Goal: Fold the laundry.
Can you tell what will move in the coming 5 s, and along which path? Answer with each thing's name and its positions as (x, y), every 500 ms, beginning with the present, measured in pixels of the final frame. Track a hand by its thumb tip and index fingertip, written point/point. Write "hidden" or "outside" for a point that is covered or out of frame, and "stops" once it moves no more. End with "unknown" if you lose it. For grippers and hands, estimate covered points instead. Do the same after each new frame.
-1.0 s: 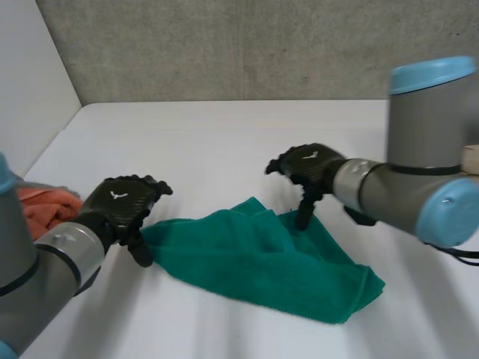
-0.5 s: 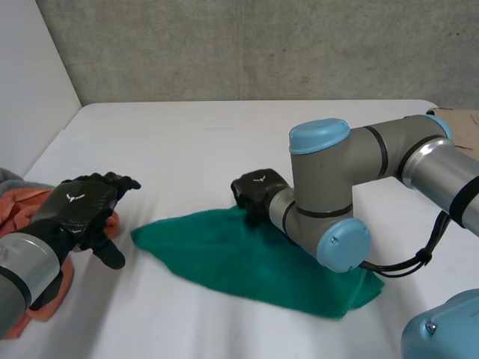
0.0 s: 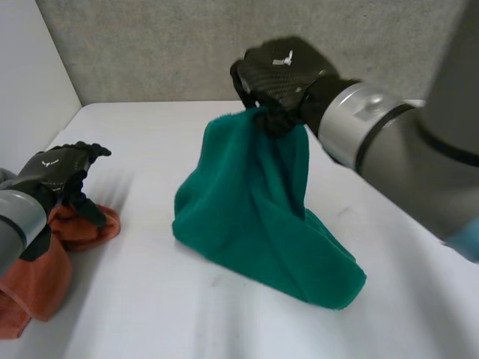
green towel: (262, 217) (258, 168) (249, 177) (241, 185) (232, 193) (231, 194) (232, 190) (241, 209) (249, 228) (262, 248) (254, 93)
left robot hand: (101, 221)/(109, 153) (177, 219)/(180, 158) (164, 233)/(172, 170) (152, 247)/(163, 181) (139, 261)/(155, 193) (112, 266)/(132, 217) (115, 236)/(120, 209) (119, 251)/(129, 224) (123, 265)/(137, 238) (112, 296)/(129, 268) (52, 39)/(60, 22)
right robot hand: (262, 123)/(250, 108) (253, 61)/(244, 42) (294, 101)/(286, 84) (335, 141)/(328, 127) (376, 180)/(370, 169) (369, 185)/(362, 174) (373, 184)/(367, 172) (387, 199)/(378, 187) (401, 214)/(389, 202) (445, 248)/(424, 233) (460, 28)/(452, 9)

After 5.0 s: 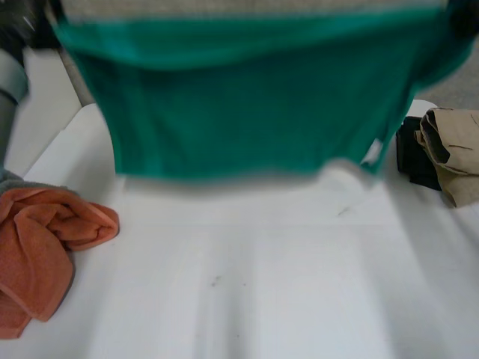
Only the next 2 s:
green towel: (254, 93) (251, 117) (257, 154) (264, 191) (269, 221)
left robot hand: (52, 39)/(60, 22) (102, 132)/(109, 118) (111, 159)/(117, 131) (120, 186)/(126, 144) (127, 208)/(132, 155)
right robot hand: (460, 28)/(452, 9) (406, 99)/(396, 82) (404, 132)/(390, 103) (402, 165)/(384, 123) (400, 191)/(379, 139)

